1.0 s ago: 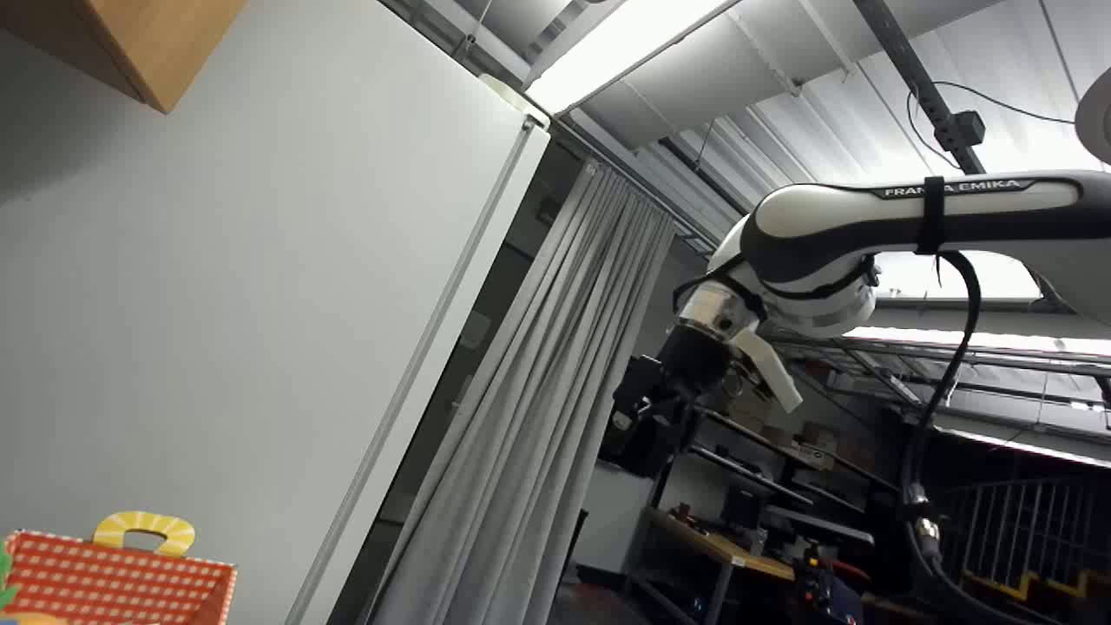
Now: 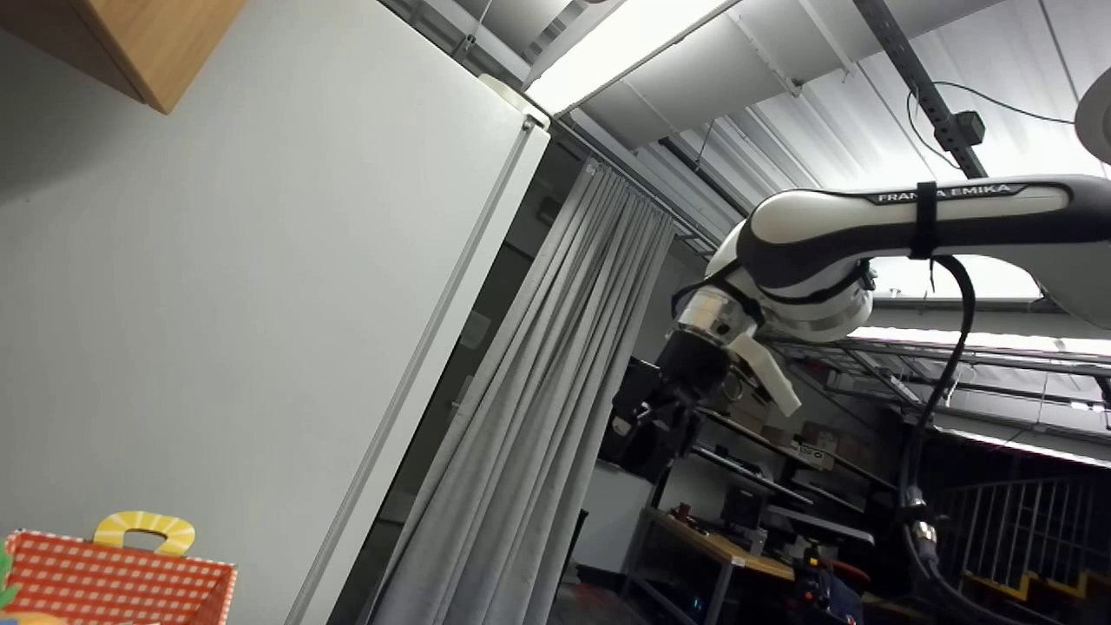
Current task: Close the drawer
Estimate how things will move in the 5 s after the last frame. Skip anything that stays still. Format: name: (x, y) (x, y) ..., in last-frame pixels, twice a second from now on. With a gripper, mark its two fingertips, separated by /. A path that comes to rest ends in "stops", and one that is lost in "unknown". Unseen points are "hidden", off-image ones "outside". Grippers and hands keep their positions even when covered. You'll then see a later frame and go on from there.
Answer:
gripper: (648, 479)/(613, 456) (650, 510)/(612, 495) (652, 559)/(611, 553) outside outside outside outside outside outside outside outside

